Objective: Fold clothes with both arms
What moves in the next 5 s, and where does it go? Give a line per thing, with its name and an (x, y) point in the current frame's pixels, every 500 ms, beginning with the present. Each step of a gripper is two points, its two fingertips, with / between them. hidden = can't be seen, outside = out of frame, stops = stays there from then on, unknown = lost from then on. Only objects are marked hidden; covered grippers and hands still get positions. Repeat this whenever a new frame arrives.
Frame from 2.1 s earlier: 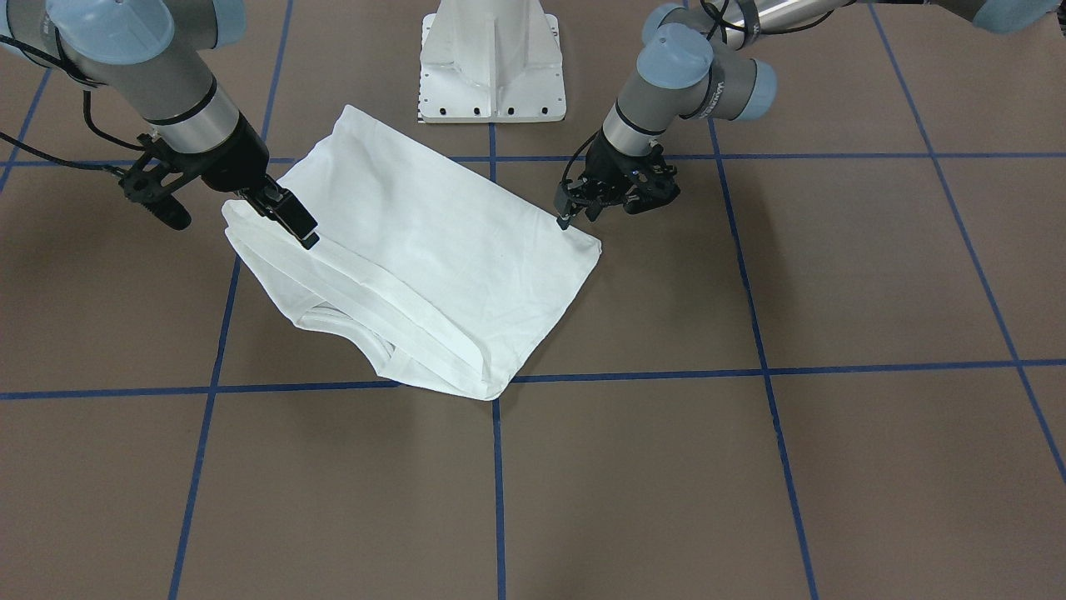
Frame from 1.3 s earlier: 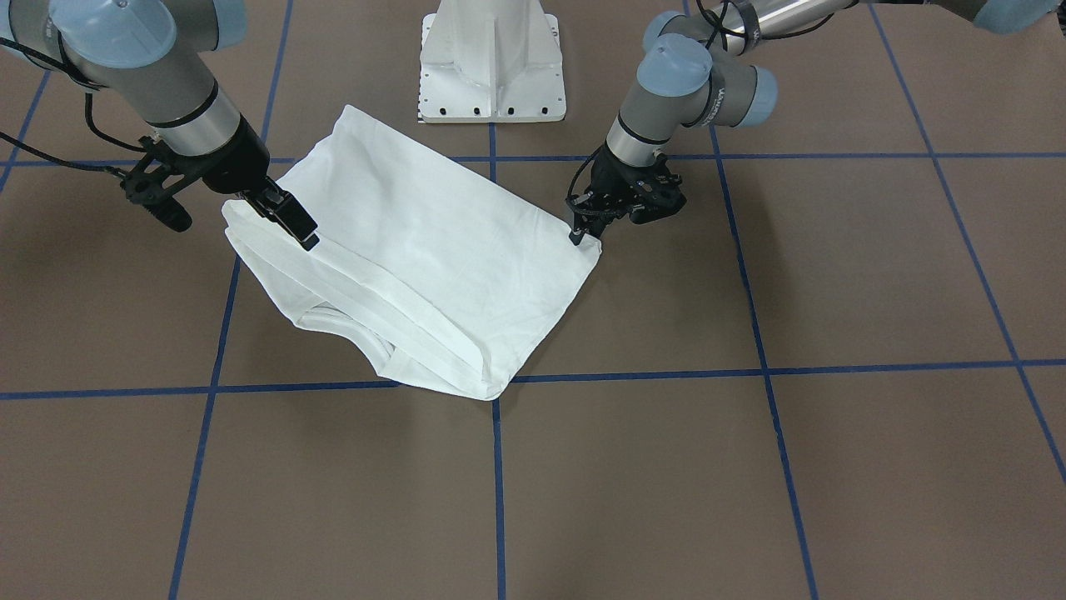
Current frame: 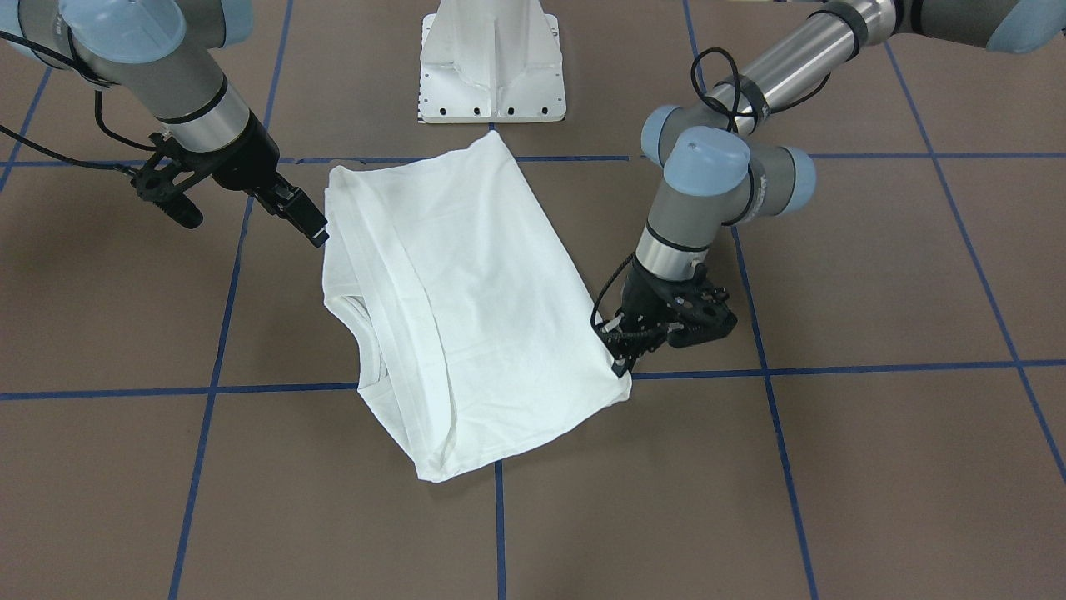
white T-shirt: (465, 307) (480, 332) (496, 358) stops
robot's left gripper: (620, 420)/(618, 420) (622, 490)/(614, 493) (654, 438)/(617, 445) (690, 402)/(654, 407) (694, 400)/(658, 404) (692, 396)/(656, 400) (691, 391)/(655, 394) (687, 381)/(651, 383) stops
robot's right gripper: (326, 241)/(283, 212) (354, 238)/(310, 213) (408, 228)/(360, 209) (447, 216)/(392, 208) (449, 206)/(394, 204) (439, 213)/(385, 214) (381, 199)/(325, 201) (392, 193)/(336, 185) (424, 208)/(383, 185) (425, 218)/(395, 192) (426, 222)/(400, 198)

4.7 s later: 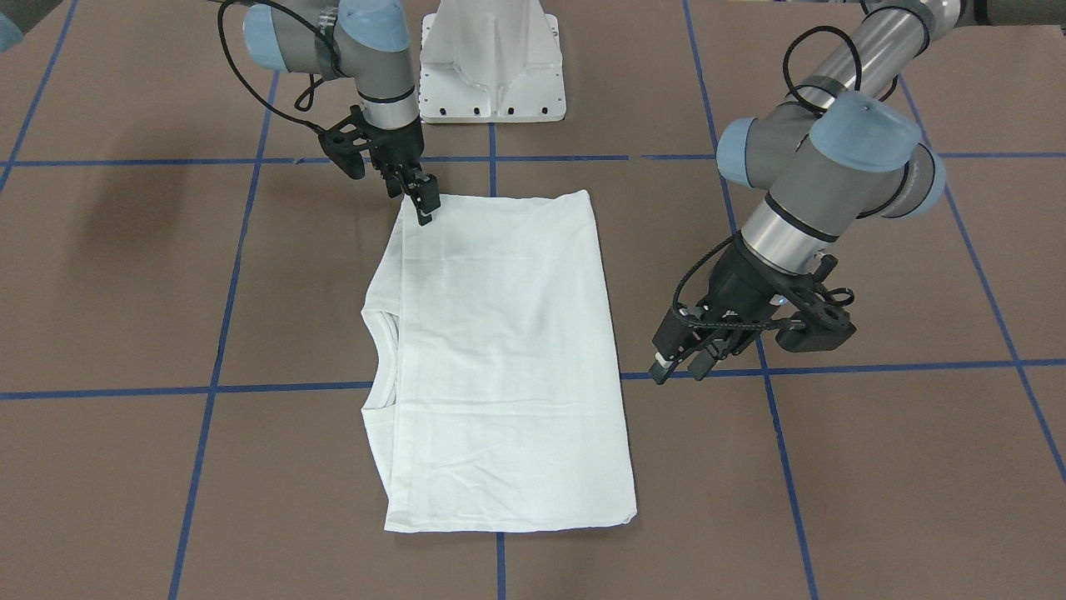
white T-shirt: (500, 363) (500, 363) (499, 362) (497, 359) (496, 357) (495, 355) (495, 355) (495, 354) (492, 335) (487, 297) (481, 259)
robot's left gripper: (692, 378)/(655, 381) (692, 378)/(656, 381) (691, 378)/(655, 381) (675, 343)/(641, 345) (611, 254)/(582, 259) (586, 207)/(560, 213) (590, 203)/(564, 210) (586, 200)/(565, 206) (573, 200)/(571, 201) (558, 160)/(557, 161) (546, 98)/(545, 98)
robot's right gripper: (425, 222)/(396, 196) (427, 220)/(406, 201) (419, 210)/(417, 208) (417, 202)/(415, 200) (414, 197)/(411, 195) (414, 196)/(411, 194) (414, 196)/(411, 194) (414, 196)/(412, 194) (415, 195)/(413, 193) (411, 159)/(409, 157) (406, 112)/(404, 110)

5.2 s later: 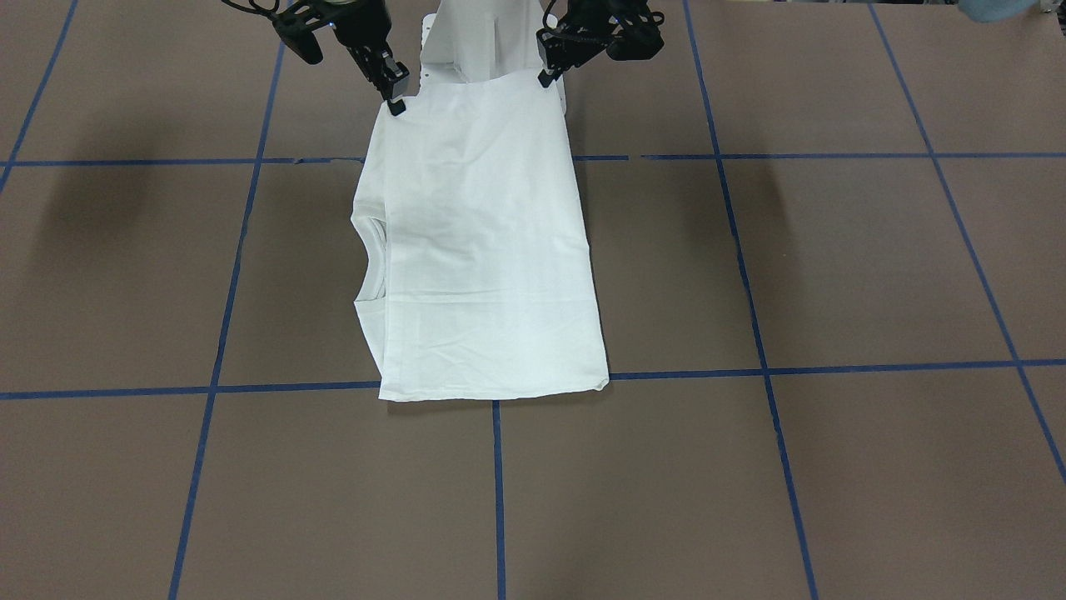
white T-shirt: (480, 247) (480, 254) (479, 277) (478, 301) (478, 317) stops
robot's left gripper: (543, 86)/(542, 86) (551, 150)/(549, 150) (574, 254)/(573, 255) (647, 384)/(622, 389) (706, 411)/(669, 416) (839, 407)/(796, 401) (1011, 378)/(963, 360) outside outside outside outside
robot's right gripper: (399, 113)/(397, 111) (385, 179)/(383, 177) (378, 279)/(375, 277) (380, 405)/(353, 386) (325, 444)/(271, 414) (137, 429)/(69, 417) outside outside outside outside outside

